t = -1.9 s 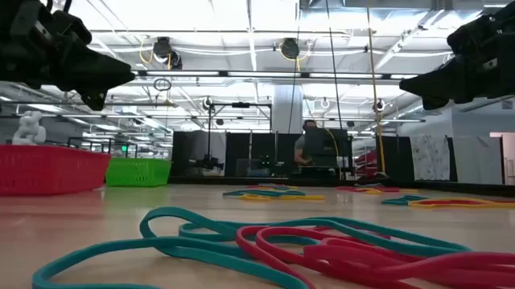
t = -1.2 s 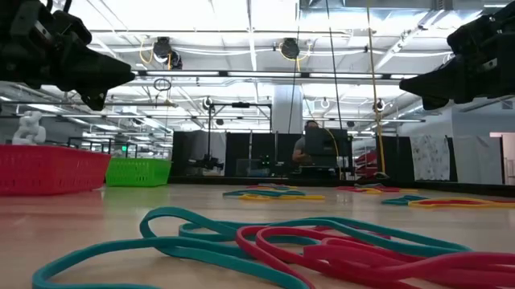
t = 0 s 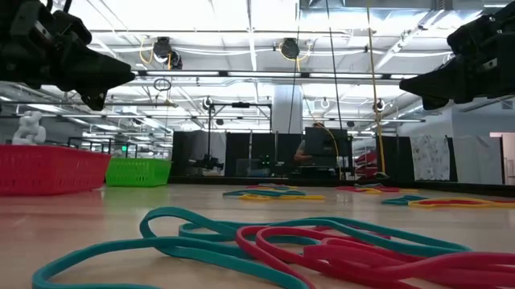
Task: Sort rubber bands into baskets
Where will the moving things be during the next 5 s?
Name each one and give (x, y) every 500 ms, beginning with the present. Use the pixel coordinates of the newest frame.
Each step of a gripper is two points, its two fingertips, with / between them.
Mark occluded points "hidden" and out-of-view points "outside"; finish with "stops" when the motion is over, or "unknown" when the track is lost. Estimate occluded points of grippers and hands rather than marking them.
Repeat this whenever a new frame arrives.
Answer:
robot's left gripper: (133, 76)/(128, 69) (134, 73)/(130, 64) (137, 78)/(135, 69) (180, 46)/(180, 41) (236, 66)/(235, 62) (248, 101)/(247, 99) (288, 124)/(290, 123) (341, 142)/(345, 141) (320, 161)/(323, 162) (283, 108)/(285, 105) (252, 166)/(251, 168)
robot's right gripper: (399, 87)/(399, 87) (399, 82)/(399, 82) (398, 81)/(398, 81) (383, 65)/(382, 66) (357, 67)/(356, 69) (337, 89)/(336, 91) (342, 111)/(342, 111) (362, 92)/(362, 92) (398, 141)/(398, 141) (380, 129)/(380, 129) (366, 113)/(366, 113)

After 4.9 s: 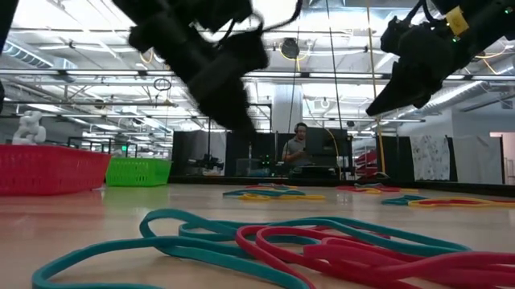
yellow rubber band: (270, 195) (270, 195) (270, 195) (264, 193) (264, 194) (265, 195) (265, 195) (265, 195) (262, 188) (255, 173) (244, 161)
yellow rubber band: (290, 197) (290, 197) (290, 197) (285, 196) (285, 196) (285, 196) (285, 196) (285, 196) (284, 190) (281, 177) (274, 163)
robot's left gripper: (260, 155)/(260, 156) (258, 166)/(261, 166) (263, 189)/(267, 189) (260, 193)/(263, 194) (273, 156)/(273, 156) (267, 153)/(268, 152) (258, 184)/(262, 184) (260, 186)/(264, 187) (263, 196)/(265, 196) (277, 121)/(277, 121) (259, 135)/(259, 135)

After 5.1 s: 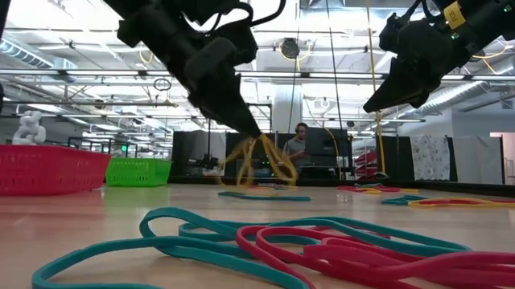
yellow rubber band: (242, 159) (251, 193) (251, 195) (251, 195) (251, 195) (251, 195) (251, 194) (249, 189) (241, 143) (196, 106) (151, 123)
yellow rubber band: (274, 161) (283, 197) stops
robot's left gripper: (256, 137)/(257, 136) (253, 144)/(254, 142) (265, 184)/(268, 188) (263, 186)/(266, 190) (265, 184)/(265, 184) (266, 151)/(266, 151) (265, 192)/(267, 195) (265, 197)/(265, 197) (260, 117)/(260, 117) (181, 93)/(181, 93) (142, 121)/(142, 121)

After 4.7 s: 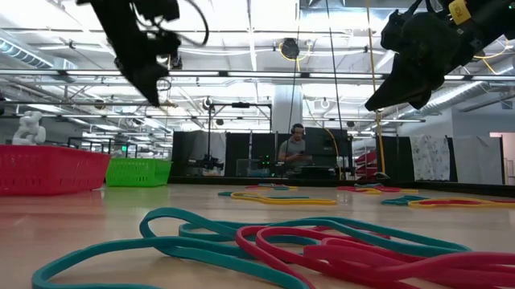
yellow rubber band: (163, 108) (144, 136) (141, 164) hidden hidden hidden hidden hidden hidden hidden hidden
robot's left gripper: (156, 106)/(156, 106) (143, 130)/(143, 130) (142, 139)/(143, 141) (159, 121)/(161, 121) (215, 34)/(214, 27) (259, 17)/(257, 7) (260, 22)/(256, 12) (258, 14)/(254, 2) (249, 1)/outside stops
robot's right gripper: (367, 108)/(367, 108) (366, 107)/(366, 107) (365, 107)/(365, 107) (365, 107)/(365, 107) (356, 93)/(356, 93) (449, 35)/(449, 35) outside outside outside outside outside

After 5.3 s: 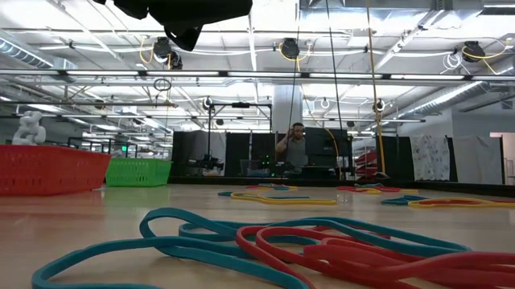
yellow rubber band: hidden hidden (370, 40) (323, 63) (337, 87) (336, 108) (324, 119) (302, 102) (278, 79) (204, 92) (164, 130)
robot's left gripper: (249, 3)/outside (248, 8)/outside (300, 19)/outside (305, 62)/(305, 47) (302, 75)/(299, 59) (306, 78)/(307, 64) (303, 98)/(306, 86) (304, 92)/(304, 91) (269, 26)/(269, 26) (208, 61)/(208, 61) (162, 103)/(162, 103)
robot's right gripper: outside outside (353, 27)/(353, 27) (310, 40)/(310, 40) (323, 56)/(323, 56) (313, 87)/(313, 87) (312, 87)/(312, 87) (314, 86)/(313, 87) (335, 84)/(327, 80) (335, 105)/(329, 97) (339, 125)/(334, 117)

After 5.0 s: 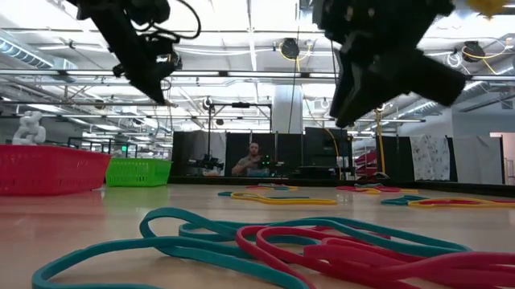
yellow rubber band: (164, 130) (150, 143) (142, 153) hidden hidden hidden hidden hidden hidden hidden hidden
yellow rubber band: (369, 190) (369, 190) (369, 190) (369, 190) (369, 190) (369, 190) (369, 190) (369, 190) (369, 190) (359, 183) (344, 173)
robot's left gripper: (162, 103)/(162, 103) (147, 118)/(147, 118) (140, 128)/(143, 129) (137, 133)/(145, 131) (166, 107)/(172, 100) (209, 49)/(210, 36) (208, 37)/(205, 23) (206, 40)/(203, 26) (206, 41)/(203, 27) (206, 41)/(203, 27) (208, 59)/(205, 49)
robot's right gripper: (339, 125)/(334, 117) (335, 138)/(332, 129) (360, 101)/(362, 99) (365, 70)/(365, 70) (370, 79)/(370, 79) (373, 114)/(374, 115) (365, 151)/(374, 152) (364, 180)/(374, 179) (366, 193)/(377, 191) (364, 193)/(364, 193) (303, 102)/(303, 102)

